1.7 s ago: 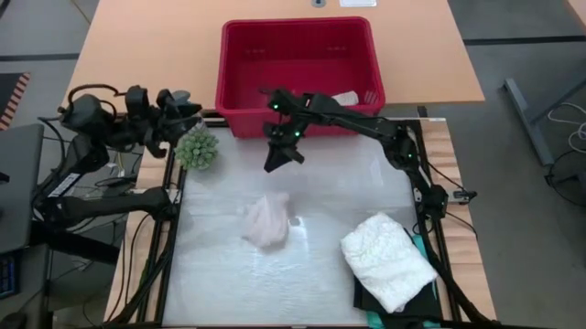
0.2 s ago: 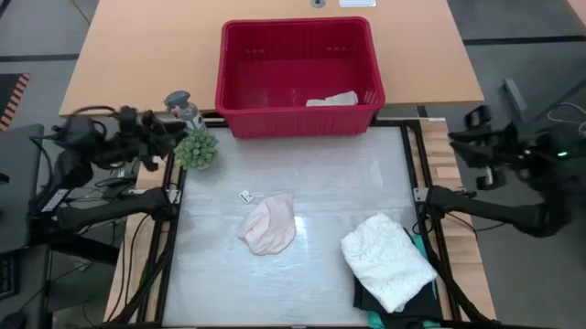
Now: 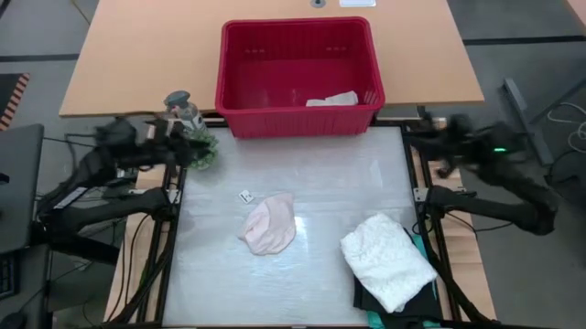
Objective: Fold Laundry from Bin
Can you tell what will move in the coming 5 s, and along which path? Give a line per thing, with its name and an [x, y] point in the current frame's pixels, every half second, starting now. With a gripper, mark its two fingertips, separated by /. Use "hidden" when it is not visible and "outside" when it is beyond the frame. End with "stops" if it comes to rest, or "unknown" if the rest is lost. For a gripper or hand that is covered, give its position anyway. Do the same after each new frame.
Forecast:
pale pink underwear: [269, 225] [269, 225] [269, 225] [269, 225] [269, 225] [268, 225] [268, 220] [277, 186] [288, 224] stops
robot's left gripper: [209, 142]/[209, 149] [223, 162]/[226, 168] [234, 178]/[238, 185] [234, 179]/[238, 188] [233, 181]/[236, 191] [233, 179]/[237, 189] [232, 176]/[237, 186] [237, 168]/[242, 177] [242, 181]/[246, 189] [245, 184]/[249, 193] [244, 186]/[248, 194]
robot's right gripper: [401, 139]/[399, 134] [322, 169]/[320, 165] [281, 201]/[279, 191] [265, 215]/[265, 203] [264, 201]/[266, 189] [278, 201]/[278, 195] [278, 193]/[278, 193] [274, 178]/[274, 178] [291, 232]/[288, 221] [284, 232]/[280, 215] [283, 245]/[283, 229]

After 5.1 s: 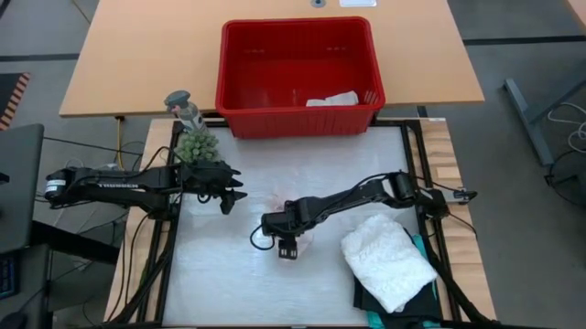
pale pink underwear: [290, 224] [289, 219] [275, 203] [274, 214] [274, 225] [274, 222] [273, 210] [272, 221] [276, 237] [278, 242] [278, 242]
robot's left gripper: [244, 186]/[248, 194] [245, 184]/[249, 193] [245, 182]/[249, 191] [244, 181]/[248, 190] [243, 184]/[247, 193] [240, 184]/[244, 193] [235, 183]/[239, 193] [233, 179]/[238, 188] stops
robot's right gripper: [282, 243]/[284, 228] [280, 229]/[280, 228] [260, 186]/[260, 186] [288, 187]/[288, 187] [267, 214]/[267, 214] [255, 189]/[255, 189] [254, 162]/[254, 162] [279, 259]/[278, 255] [286, 229]/[287, 213] [277, 201]/[286, 188] [276, 208]/[285, 196]

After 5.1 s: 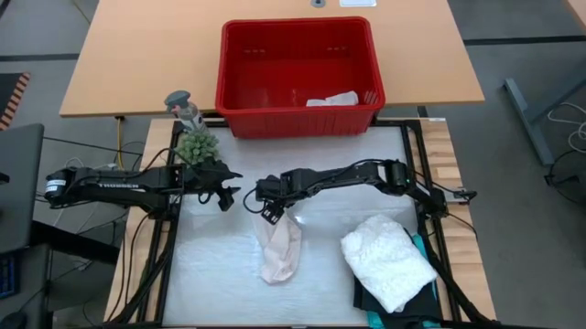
pale pink underwear: [278, 242] [277, 244] [277, 222] [269, 221] [264, 225] [264, 224] [264, 222] [269, 213] [277, 194] [266, 194] [255, 194]
robot's left gripper: [235, 178]/[241, 188] [235, 177]/[241, 187] [234, 175]/[240, 186] [227, 174]/[233, 184] [235, 175]/[242, 184] [236, 176]/[242, 185] [235, 176]/[241, 185] [234, 177]/[240, 186] [234, 177]/[240, 185] [233, 176]/[239, 185] [225, 184]/[232, 192]
robot's right gripper: [274, 208]/[283, 196] [276, 205]/[277, 204] [267, 184]/[267, 184] [260, 229]/[261, 219] [270, 199]/[274, 188] [267, 193]/[268, 183] [269, 191]/[269, 190] [273, 185]/[273, 185] [267, 216]/[267, 216] [247, 193]/[247, 193] [252, 177]/[252, 177]

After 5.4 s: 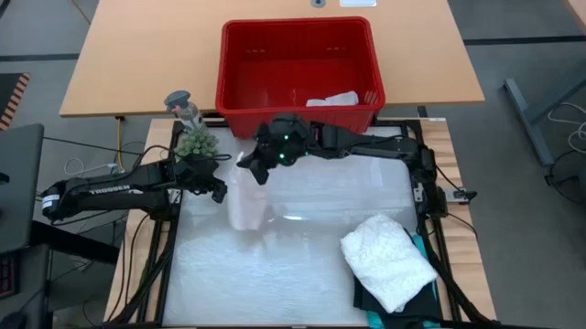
pale pink underwear: [246, 195] [263, 205] [279, 216] [279, 216] [280, 217] [281, 216] [282, 210] [284, 204] [286, 203] [287, 203] [290, 200]
robot's left gripper: [226, 183]/[233, 189] [225, 183]/[232, 188] [225, 181]/[232, 186] [243, 201]/[246, 211] [240, 212]/[245, 221] [239, 211]/[245, 219] [240, 208]/[245, 217] [242, 209]/[252, 215] [256, 218]/[265, 226] [243, 231]/[249, 241] [256, 209]/[263, 218]
robot's right gripper: [239, 166]/[239, 166] [275, 188]/[276, 188] [308, 226]/[309, 222] [283, 188]/[284, 178] [263, 179]/[264, 170] [267, 191]/[267, 186] [271, 169]/[271, 169] [273, 161]/[273, 161] [275, 160]/[275, 159] [283, 160]/[283, 160] [292, 159]/[293, 153]

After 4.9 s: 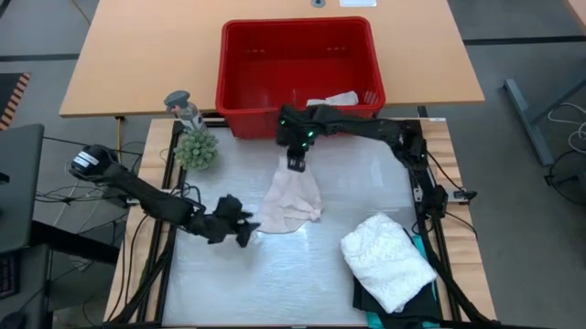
pale pink underwear: [289, 200] [294, 197] [293, 201] [293, 206] [293, 212] [291, 214] [291, 214] [291, 214] [292, 209] [293, 211] [290, 214]
robot's left gripper: [252, 217]/[259, 226] [274, 221]/[279, 230] [272, 230]/[277, 239] [270, 235]/[274, 244] [259, 248]/[261, 258] [270, 211]/[272, 222] [259, 214]/[262, 225] [257, 215]/[260, 226] [257, 213]/[261, 224] [262, 221]/[267, 232] [263, 221]/[267, 232]
robot's right gripper: [287, 159]/[287, 154] [320, 175]/[320, 167] [319, 198]/[319, 196] [321, 203]/[321, 203] [325, 195]/[325, 194] [313, 188]/[313, 187] [286, 171]/[289, 164] [289, 173]/[294, 166] [291, 165]/[291, 164] [287, 171]/[288, 170] [275, 188]/[276, 186]

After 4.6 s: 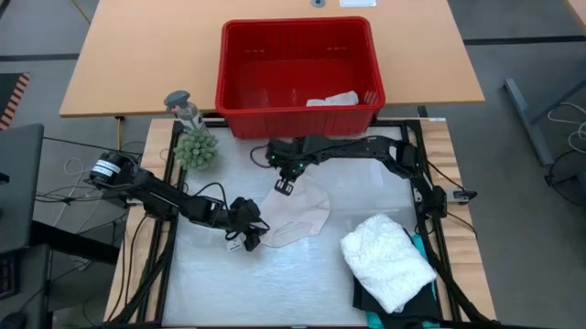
pale pink underwear: [293, 212] [289, 215] [285, 217] [284, 218] [282, 218] [282, 218] [281, 219] [279, 220] [280, 218] [286, 210] [289, 205]
robot's left gripper: [263, 221]/[267, 232] [263, 221]/[267, 232] [264, 220]/[268, 231] [264, 219]/[268, 230] [246, 201]/[251, 213] [235, 188]/[240, 200] [232, 187]/[238, 200] stops
robot's right gripper: [285, 176]/[285, 174] [273, 188]/[273, 186] [267, 199]/[268, 195] [267, 213]/[269, 204] [276, 220]/[276, 211] [263, 250]/[260, 238] [253, 257]/[253, 244] [259, 254]/[259, 245] [260, 243]/[260, 243] [262, 222]/[262, 222] [268, 211]/[268, 210]

